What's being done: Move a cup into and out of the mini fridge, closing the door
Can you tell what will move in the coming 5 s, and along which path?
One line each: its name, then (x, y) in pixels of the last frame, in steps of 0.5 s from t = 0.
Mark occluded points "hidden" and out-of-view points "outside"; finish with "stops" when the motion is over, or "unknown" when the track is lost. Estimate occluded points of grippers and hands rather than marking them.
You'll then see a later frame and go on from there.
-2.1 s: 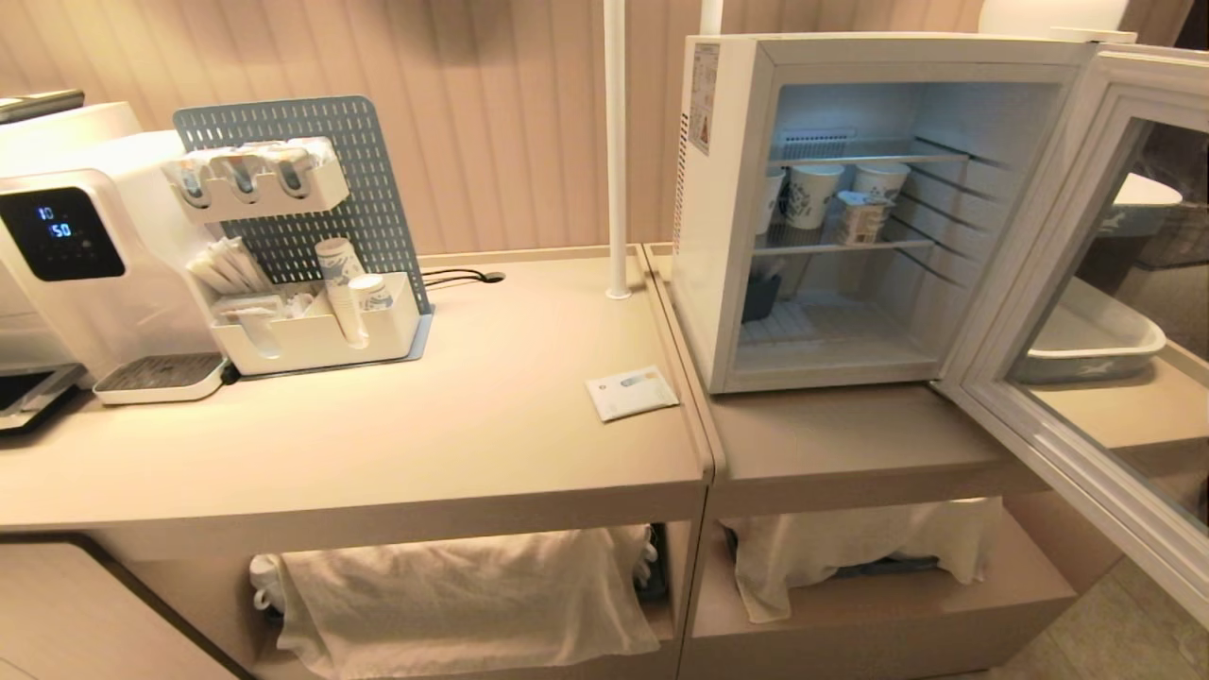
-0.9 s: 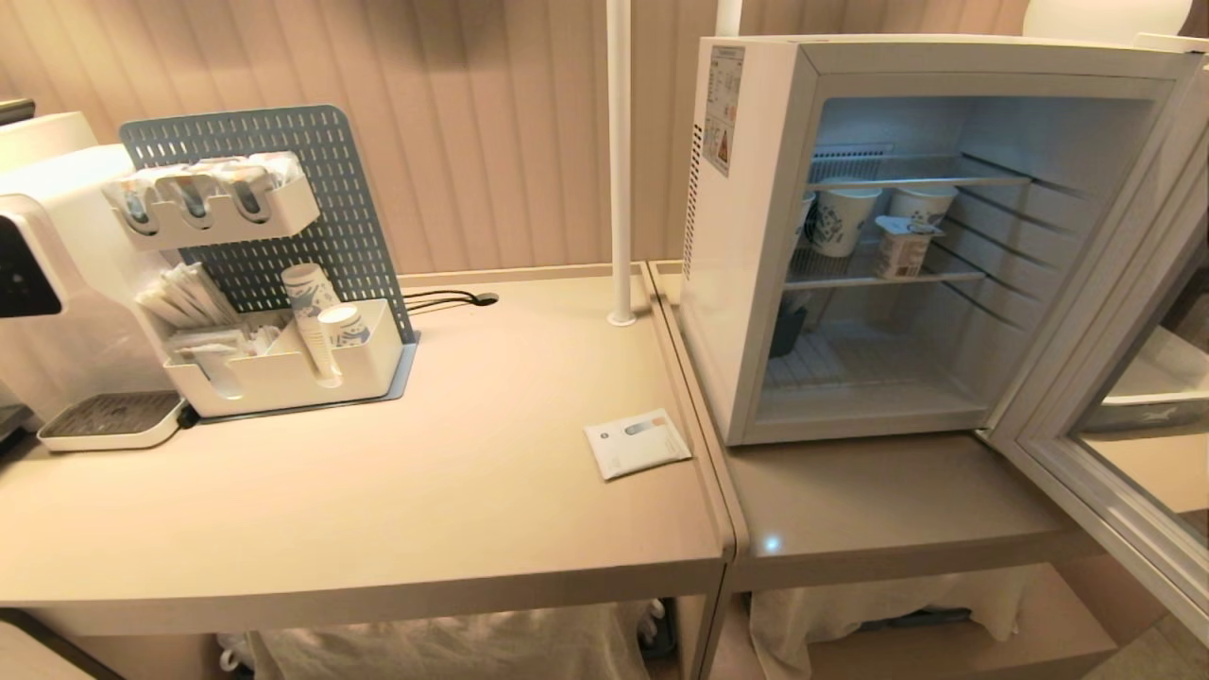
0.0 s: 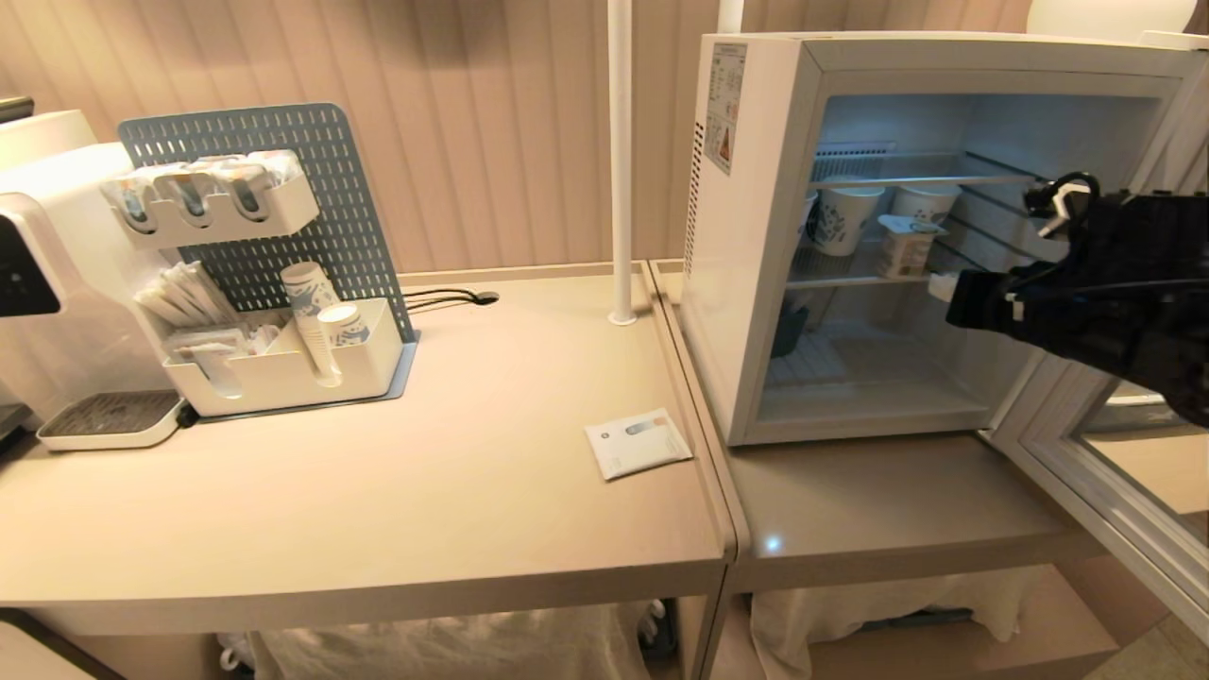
small white yogurt cup: (905, 247) (905, 247) (906, 247) (908, 246) (918, 245) (954, 242) (989, 238) hidden hidden hidden hidden
robot's right gripper: (967, 292) (924, 272) (904, 259) (895, 259) (902, 272) (929, 281) (974, 254) (1161, 292) outside stops

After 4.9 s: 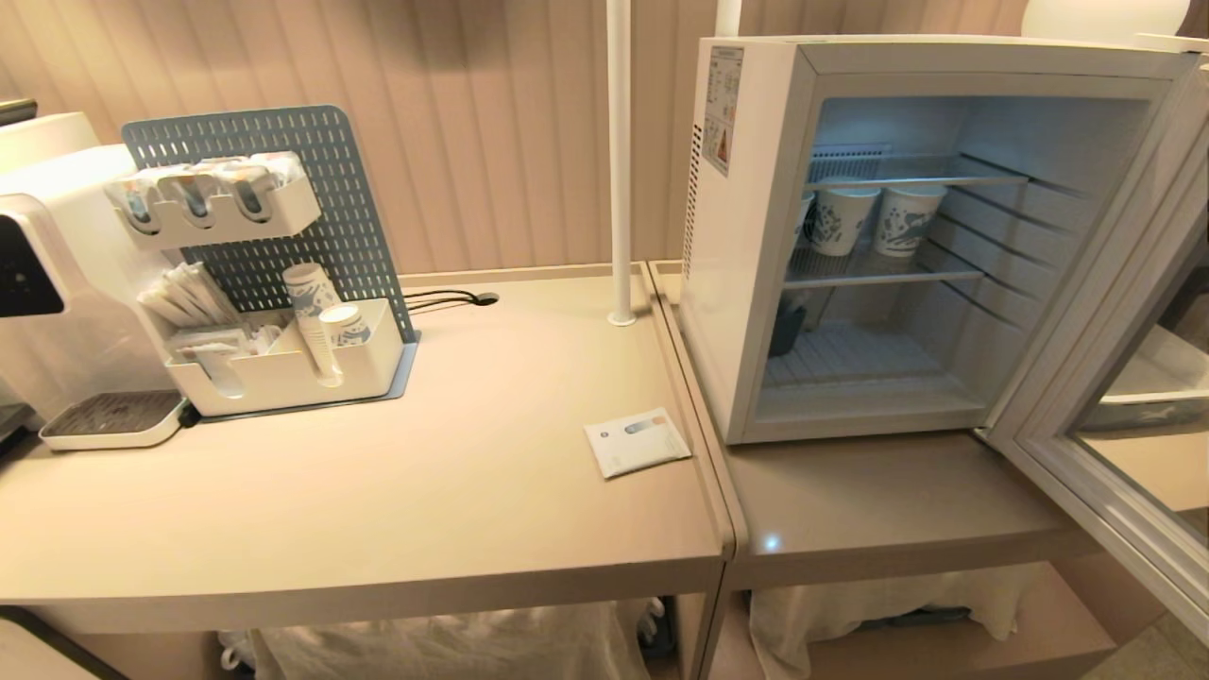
small white yogurt cup: hidden hidden hidden hidden hidden hidden hidden (871, 414) (805, 360) (795, 381) (793, 385)
white-framed glass mini fridge door: (1139, 368) (1140, 369) (1147, 374) (1163, 390) (1179, 406) (1192, 419) (1192, 419) (1192, 419) hidden hidden hidden
robot's right gripper: outside outside outside outside outside outside outside (896, 462) (796, 361) (790, 391) (794, 394)

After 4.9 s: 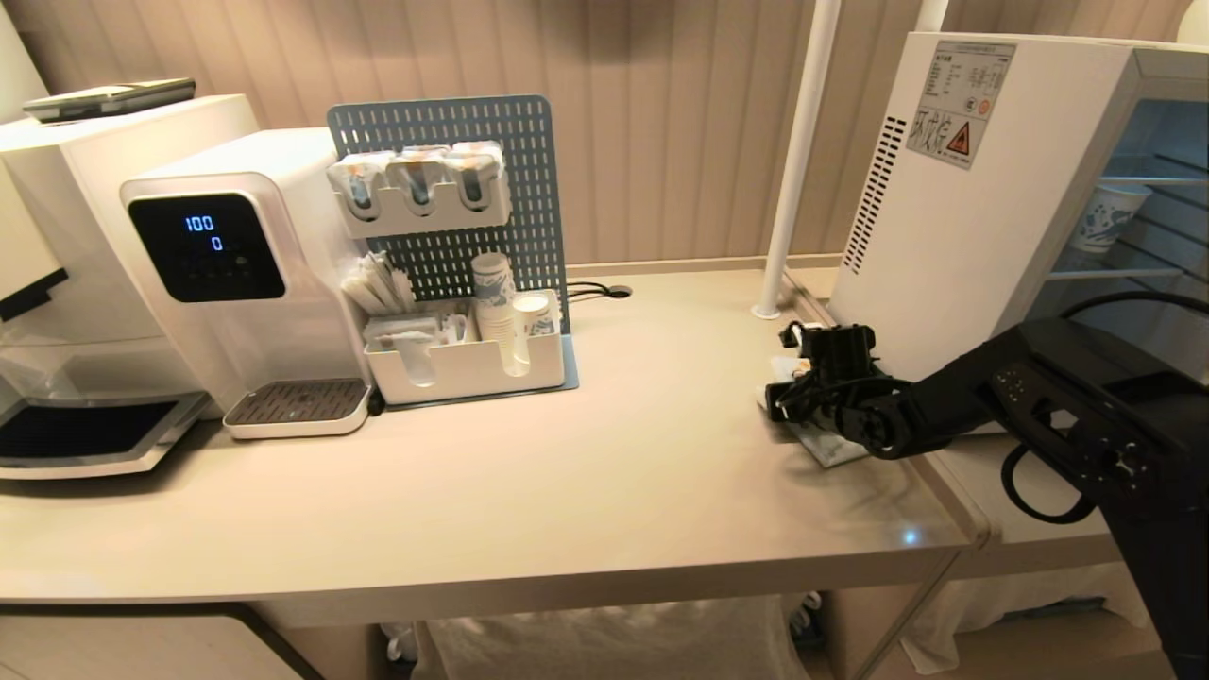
small white yogurt cup: (793, 385) (793, 385) (793, 385) (793, 385) (793, 385) (793, 385) (782, 370) (766, 345) (751, 319) (720, 308) (670, 309)
white-framed glass mini fridge door: hidden hidden hidden (1192, 419) (1192, 419) (1192, 419) (1184, 395) (1170, 348) (1156, 298) (1137, 264) (1111, 256)
robot's right gripper: (792, 393) (824, 397) (955, 346) outside stops

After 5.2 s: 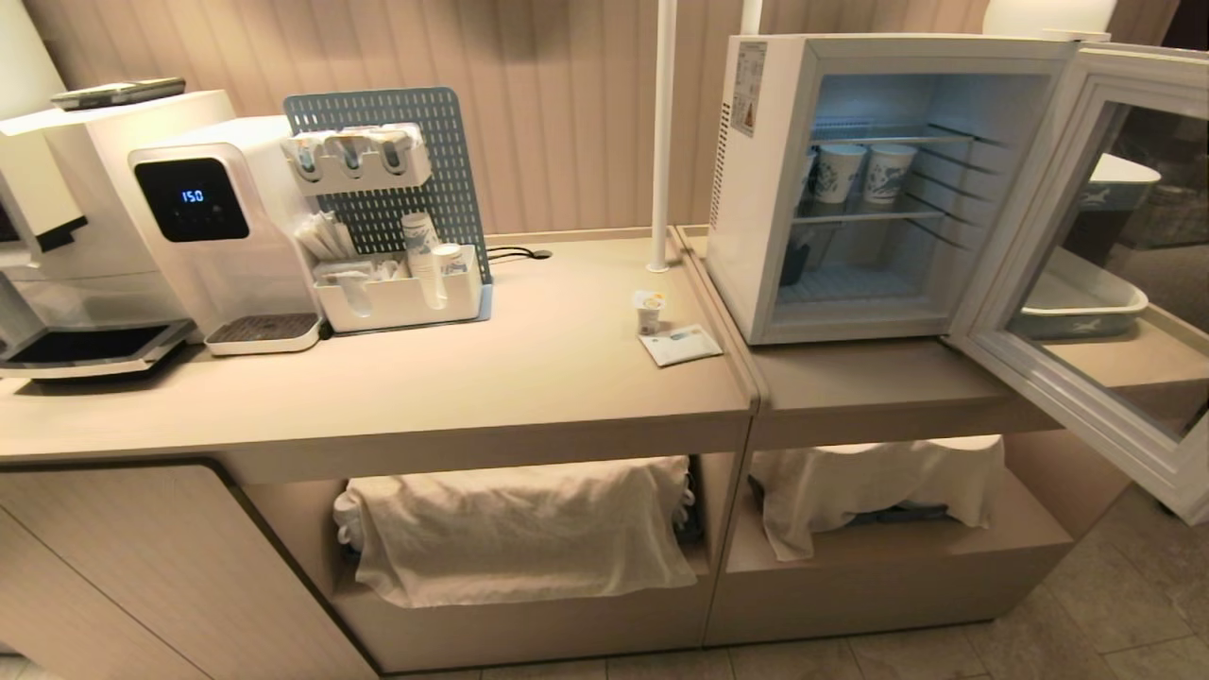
small white yogurt cup: (648, 310) (594, 311) (541, 312) (489, 314) (437, 316) (389, 317) (367, 327) (355, 344) stops
white-framed glass mini fridge door: (1099, 255) (1071, 255) (1031, 253) (978, 254) (899, 256) (812, 257) (801, 271) (838, 295) (842, 296) (834, 298) (676, 321)
robot's right gripper: outside outside outside outside outside outside outside outside outside (954, 335) (740, 304)

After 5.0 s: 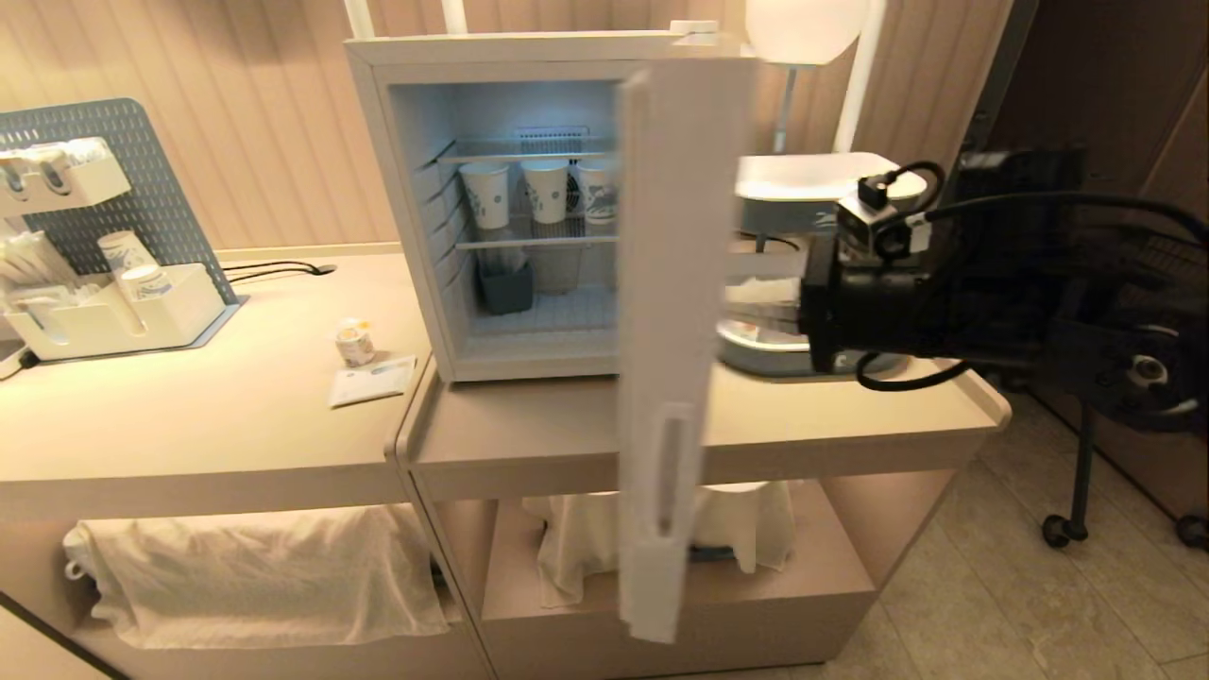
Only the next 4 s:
white-framed glass mini fridge door: (676, 321) (533, 241) (529, 232) stops
robot's right gripper: (740, 304) (621, 258) (630, 295) (1053, 119) outside stops

